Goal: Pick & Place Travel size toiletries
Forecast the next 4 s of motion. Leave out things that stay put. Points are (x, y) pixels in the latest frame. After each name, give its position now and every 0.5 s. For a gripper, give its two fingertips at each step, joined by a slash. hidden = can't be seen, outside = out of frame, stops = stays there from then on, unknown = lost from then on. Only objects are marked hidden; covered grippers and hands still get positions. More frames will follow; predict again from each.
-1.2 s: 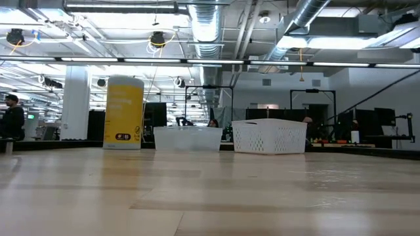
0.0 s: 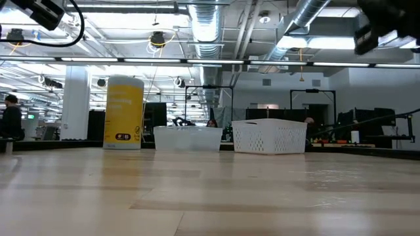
robot's right gripper: outside (367, 26)/(356, 33) (367, 39)/(356, 46) stops

